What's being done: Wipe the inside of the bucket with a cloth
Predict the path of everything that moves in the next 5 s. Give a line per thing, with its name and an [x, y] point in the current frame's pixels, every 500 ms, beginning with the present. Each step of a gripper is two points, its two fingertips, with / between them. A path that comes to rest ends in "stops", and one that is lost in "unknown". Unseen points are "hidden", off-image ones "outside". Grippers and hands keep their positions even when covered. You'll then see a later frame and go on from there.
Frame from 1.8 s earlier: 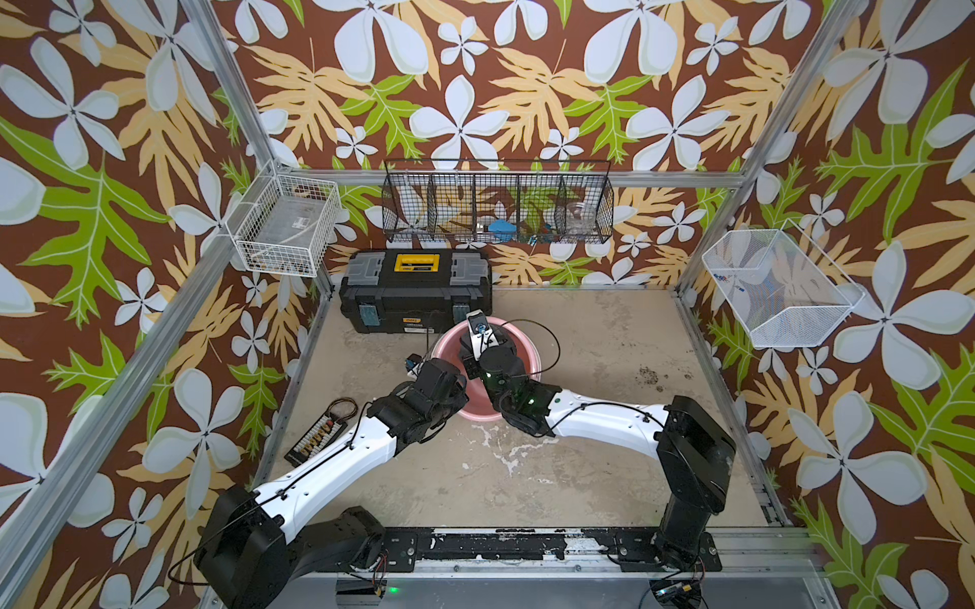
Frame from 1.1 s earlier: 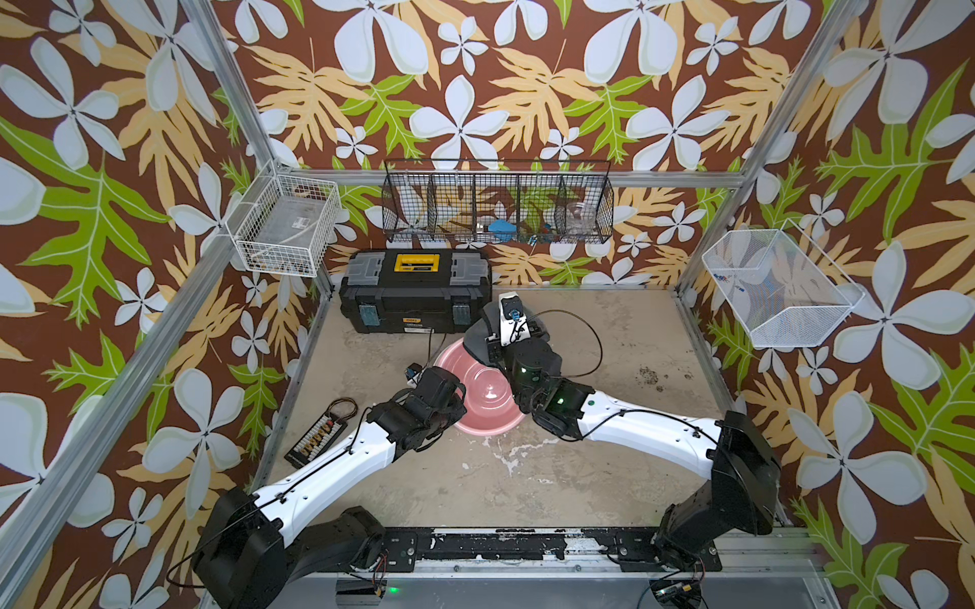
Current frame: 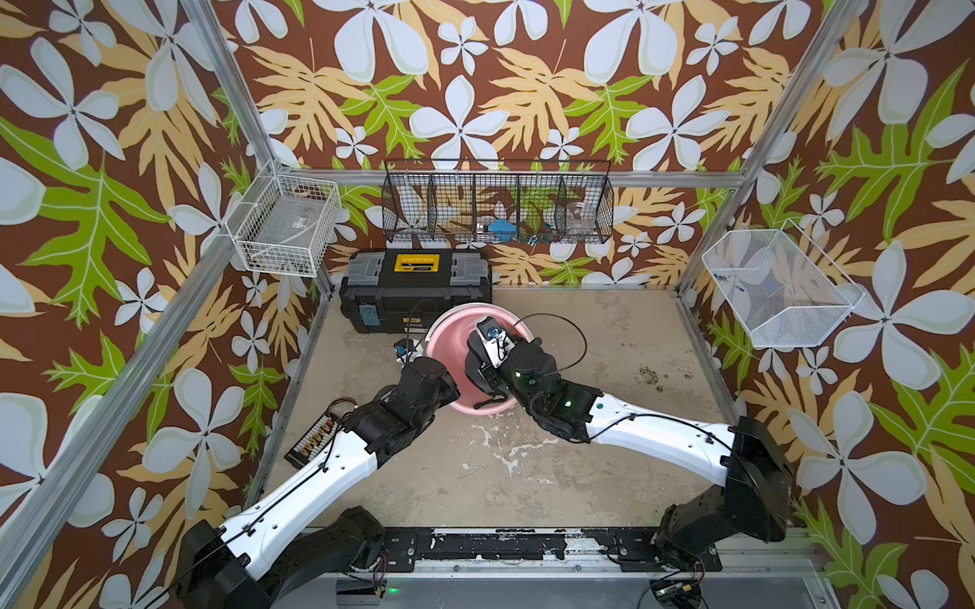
dark grey cloth: [486, 370] [499, 350] [488, 346] [463, 381] [468, 375] [462, 373] [454, 366] [454, 366] [465, 376] [480, 382] [501, 374]
robot's right gripper: [483, 337]/[485, 336] [484, 334]/[486, 332] [489, 324]/[491, 323] [465, 367]/[467, 366] [439, 382]/[441, 381] [440, 359]/[442, 358] [448, 345]/[450, 345] [444, 349]/[446, 348] [461, 372]/[463, 371] [489, 360]/[491, 358] [508, 336]/[510, 335]

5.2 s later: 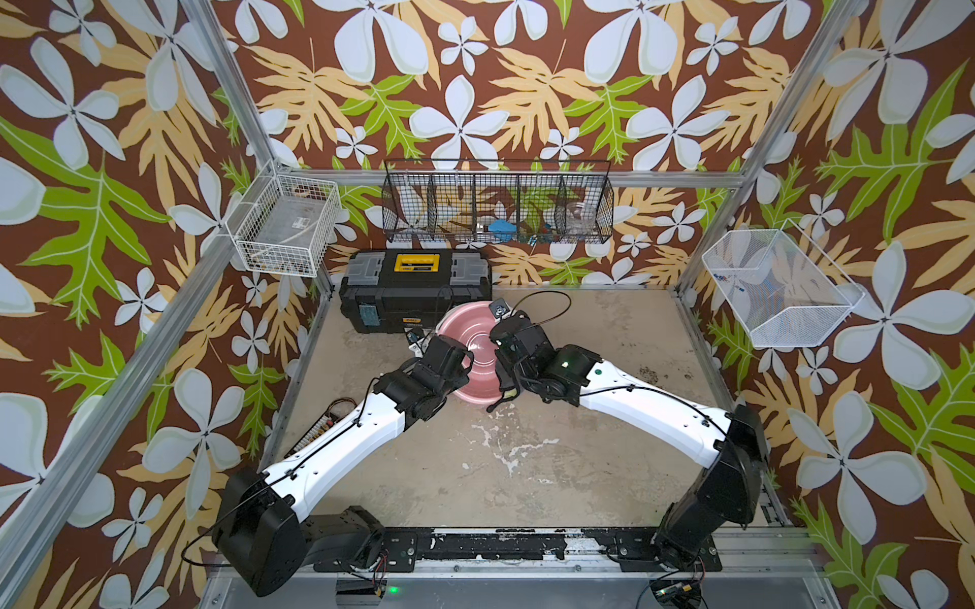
pink bucket: [486, 353] [484, 356] [487, 361] [487, 368] [489, 372] [495, 362] [492, 363] [501, 368] [501, 368] [487, 362] [486, 362]
dark grey cloth: [507, 370] [524, 346] [498, 365] [491, 381] [490, 389] [488, 381] [490, 383] [497, 385] [494, 381] [478, 375] [477, 373]
robot's left gripper: [446, 372]/[451, 369] [447, 376]/[452, 374] [458, 380]/[461, 378] [454, 391]/[458, 388] [460, 398]/[463, 395] [465, 389]/[468, 385] [464, 390]/[467, 387] [472, 392]/[476, 389] [472, 395]/[475, 392] [462, 394]/[466, 390] [462, 398]/[465, 394]
robot's right gripper: [516, 335]/[518, 334] [527, 325]/[530, 324] [476, 340]/[478, 339] [470, 344]/[472, 344] [477, 362]/[479, 362] [484, 369]/[486, 369] [472, 372]/[474, 372] [472, 372]/[474, 372] [474, 371]/[476, 370] [462, 368]/[464, 368] [459, 367]/[461, 366]

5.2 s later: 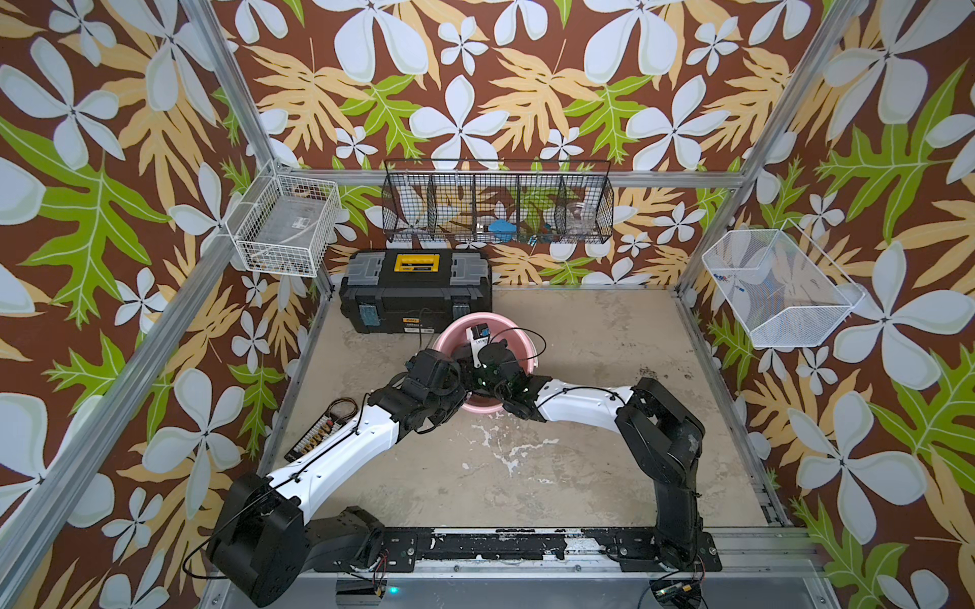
dark grey cloth: [477, 371] [474, 368] [475, 352] [491, 350] [483, 365] [513, 349] [519, 343] [493, 350] [483, 356] [485, 364] [498, 374]
robot's left gripper: [463, 397]/[466, 393] [463, 400]/[467, 396] [461, 395]/[464, 392] [461, 387]/[464, 383] [455, 378]/[459, 374] [452, 374]/[455, 371] [455, 378]/[458, 375] [461, 376]/[465, 373] [465, 376]/[469, 373] [461, 377]/[465, 374] [456, 371]/[460, 368]
robot's right gripper: [457, 363]/[458, 362] [454, 351]/[456, 350] [466, 326]/[468, 325] [494, 320]/[496, 319] [494, 350]/[496, 349] [496, 369]/[498, 368] [508, 307]/[511, 306] [485, 334]/[487, 333] [484, 346]/[486, 345] [481, 361]/[483, 359] [477, 371]/[479, 370]

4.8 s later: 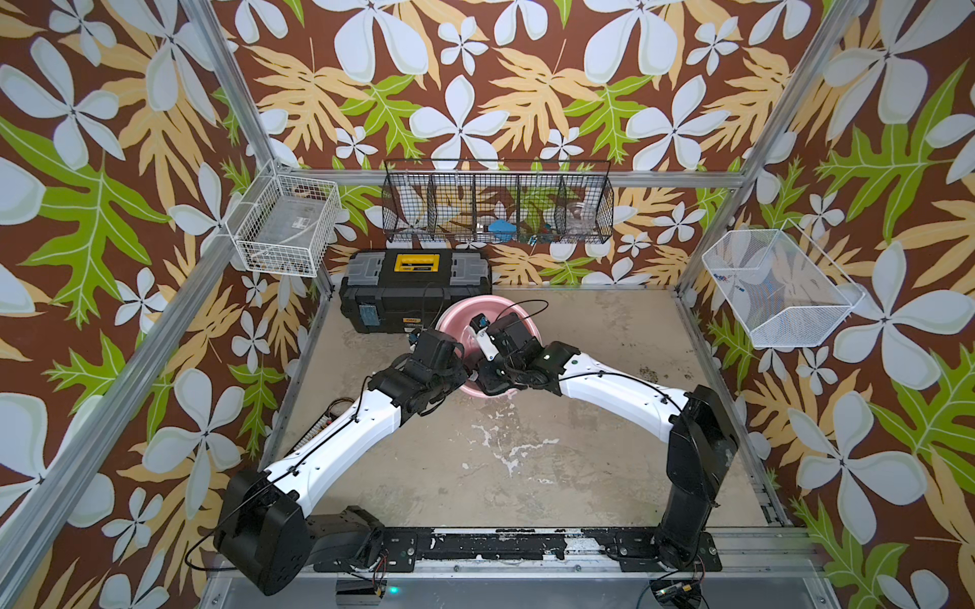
pink bucket: [487, 347] [485, 339] [489, 347] [495, 358] [495, 375] [497, 384] stops
dark grey cloth: [495, 371] [503, 378] [547, 380] [596, 381] [596, 402] [594, 414] [597, 418] [599, 421] [601, 417] stops
robot's left gripper: [457, 372]/[461, 369] [456, 367]/[460, 364] [456, 364]/[460, 361] [460, 385]/[464, 382] [455, 407]/[460, 404] [458, 412]/[463, 409] [459, 401]/[463, 399] [457, 406]/[461, 404] [457, 407]/[463, 404] [455, 401]/[468, 395] [436, 377]/[469, 359]
robot's right gripper: [477, 367]/[479, 366] [487, 376]/[489, 375] [560, 335]/[563, 334] [596, 350]/[598, 350] [588, 366]/[591, 366] [594, 378]/[596, 378] [603, 381]/[605, 381] [601, 388]/[606, 389] [586, 383]/[624, 389] [589, 369]/[627, 377] [594, 351]/[634, 356]

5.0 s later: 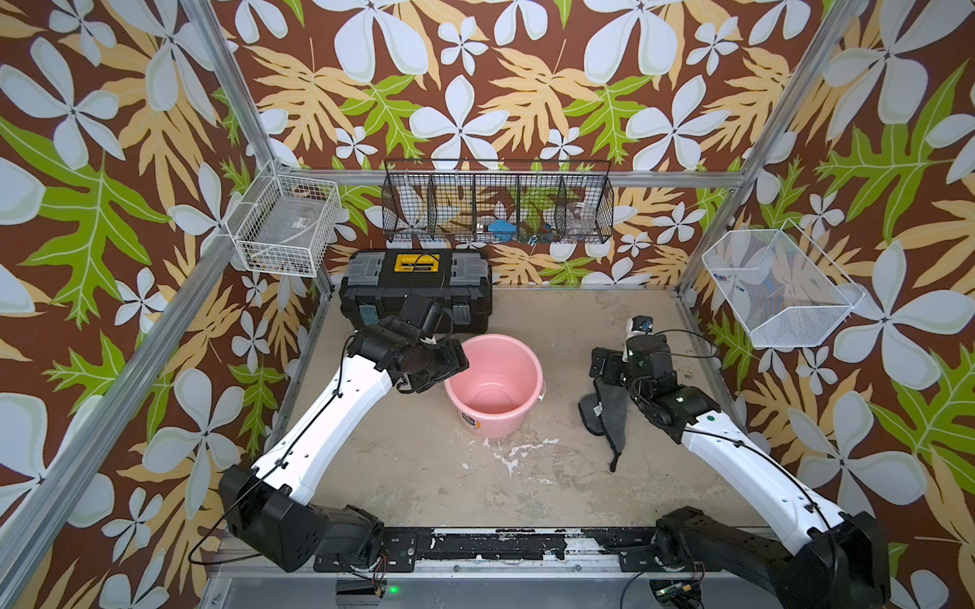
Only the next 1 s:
robot's left gripper: [440, 378]/[468, 363] [350, 380]/[386, 355] [323, 417]/[360, 392]
robot's right gripper: [594, 352]/[634, 358] [602, 341]/[642, 341] [613, 365]/[654, 363]

